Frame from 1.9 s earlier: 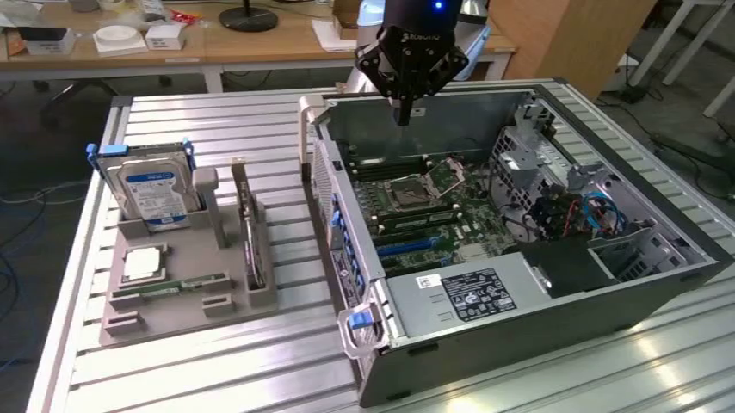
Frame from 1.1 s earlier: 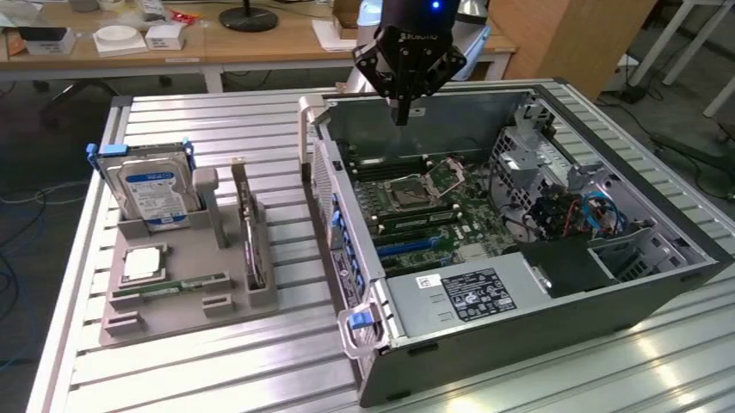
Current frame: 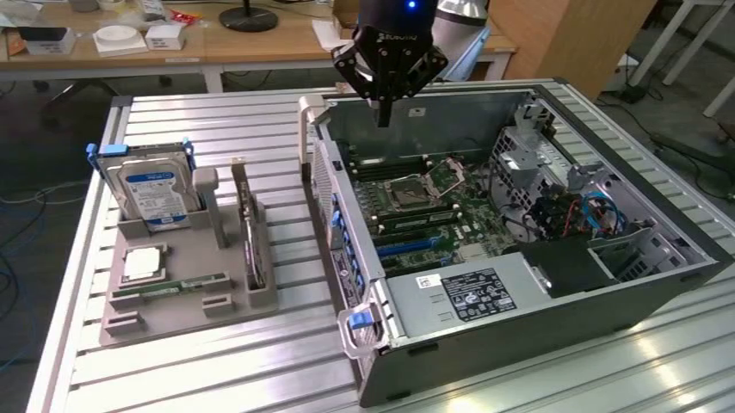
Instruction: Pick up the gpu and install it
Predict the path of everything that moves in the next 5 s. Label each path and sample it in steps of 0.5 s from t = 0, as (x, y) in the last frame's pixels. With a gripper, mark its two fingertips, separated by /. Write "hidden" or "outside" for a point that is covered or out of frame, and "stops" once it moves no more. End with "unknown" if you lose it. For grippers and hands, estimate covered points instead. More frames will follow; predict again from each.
gripper: (381, 125)/(381, 125) (374, 125)/(374, 125) (369, 126)/(368, 126) (363, 126)/(363, 126) (357, 127)/(356, 127) (351, 127)/(351, 127) (346, 128)/(346, 128) (342, 128)/(342, 128) (339, 128)/(339, 128) stops

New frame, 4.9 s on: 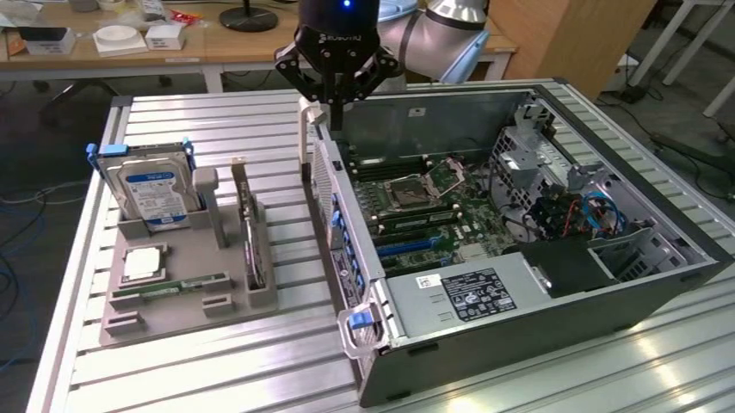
gripper: (334, 129)/(334, 129) (330, 129)/(330, 129) (325, 130)/(324, 130) (318, 130)/(318, 130) (312, 131)/(312, 131) (306, 132)/(306, 132) (300, 132)/(300, 132) (295, 133)/(294, 133) (290, 133)/(290, 133) (285, 134)/(285, 134) (281, 134)/(280, 134)

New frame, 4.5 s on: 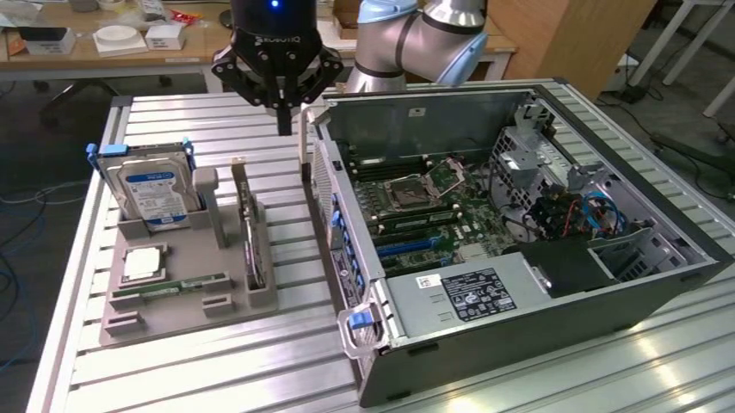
gripper: (285, 134)/(285, 134) (281, 134)/(280, 134) (276, 135)/(276, 135) (271, 135)/(271, 135) (266, 136)/(266, 136) (260, 136)/(259, 136) (253, 137)/(252, 137) (245, 138)/(245, 138) (239, 139)/(239, 139) (232, 139)/(232, 139) (227, 140)/(227, 140)

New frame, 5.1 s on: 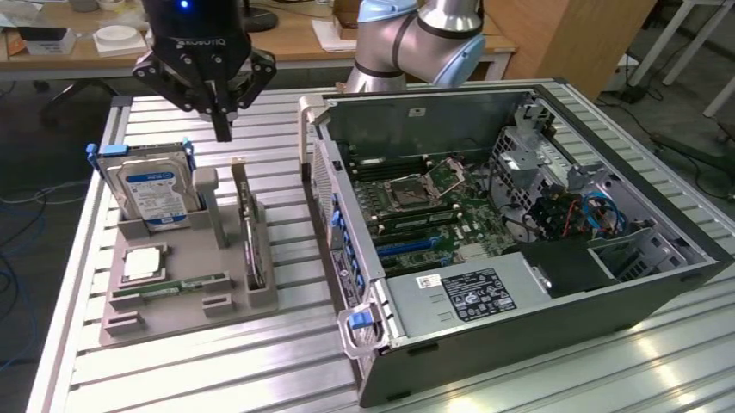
gripper: (226, 140)/(226, 140) (222, 140)/(222, 140) (218, 141)/(218, 141) (213, 141)/(213, 141) (208, 142)/(208, 142) (202, 143)/(201, 143) (200, 143)/(200, 143) (200, 143)/(200, 143) (200, 143)/(200, 143) (200, 143)/(200, 143) (207, 143)/(194, 144)

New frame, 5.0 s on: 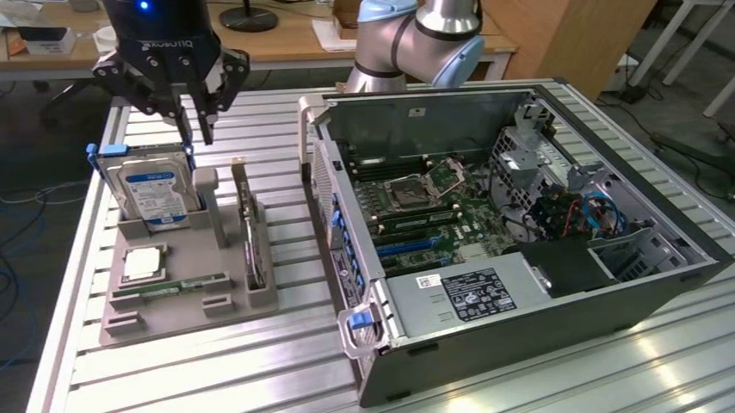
gripper: (207, 143)/(194, 144) (216, 142)/(184, 144) (222, 141)/(175, 144) (225, 144)/(172, 148) (232, 146)/(180, 152) (240, 150)/(189, 156) (243, 157)/(193, 162) (246, 164)/(197, 170) (247, 169)/(199, 175) (249, 174)/(201, 180) (250, 177)/(203, 184)

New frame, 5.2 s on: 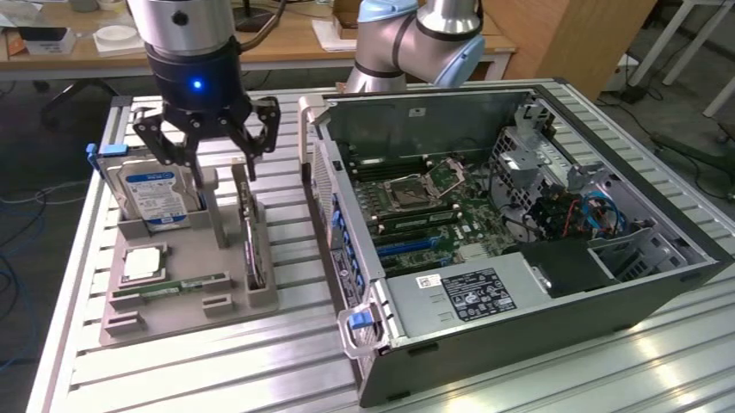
gripper: (251, 179)/(204, 185) (253, 181)/(206, 188) (256, 183)/(210, 189) (257, 187)/(212, 194) (258, 192)/(213, 199) (259, 198)/(215, 205) (260, 204)/(216, 210) (262, 208)/(218, 215) (262, 213)/(219, 220) (263, 217)/(221, 224) (264, 221)/(222, 228)

